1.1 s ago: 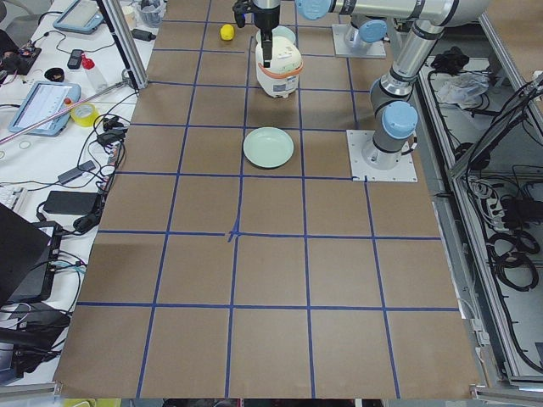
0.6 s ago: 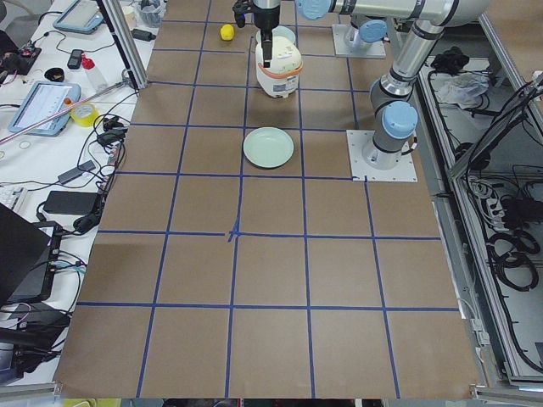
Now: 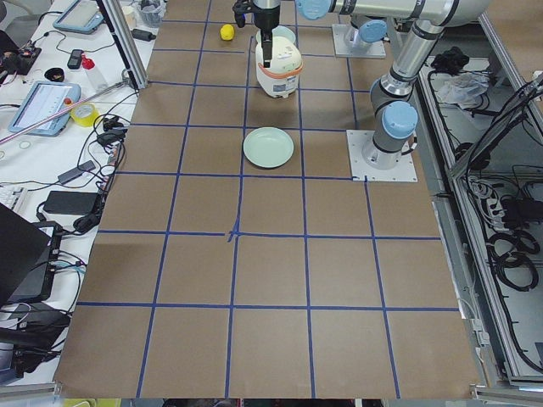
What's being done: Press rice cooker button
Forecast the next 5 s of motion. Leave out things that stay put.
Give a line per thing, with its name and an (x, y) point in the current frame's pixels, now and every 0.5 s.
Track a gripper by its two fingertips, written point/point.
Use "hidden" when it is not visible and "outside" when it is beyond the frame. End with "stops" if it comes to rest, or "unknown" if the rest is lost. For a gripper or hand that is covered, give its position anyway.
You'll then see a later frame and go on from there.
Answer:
right gripper: outside outside outside outside outside outside (268, 30)/(268, 29) (268, 36)/(268, 36) (268, 42)/(268, 41) (268, 45)/(268, 45) (268, 48)/(268, 47)

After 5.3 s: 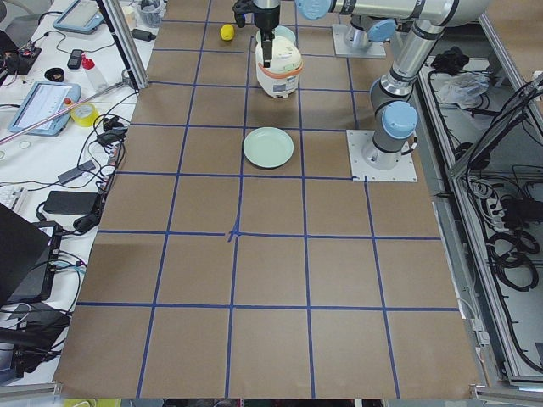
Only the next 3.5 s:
white rice cooker lid: (281, 52) (281, 52) (281, 50) (284, 46) (288, 42) stops
right gripper: (268, 50)/(268, 49) (268, 52)/(268, 51) (268, 49)/(268, 49) (268, 45)/(268, 44) (268, 39)/(268, 39) (268, 36)/(268, 36) outside outside

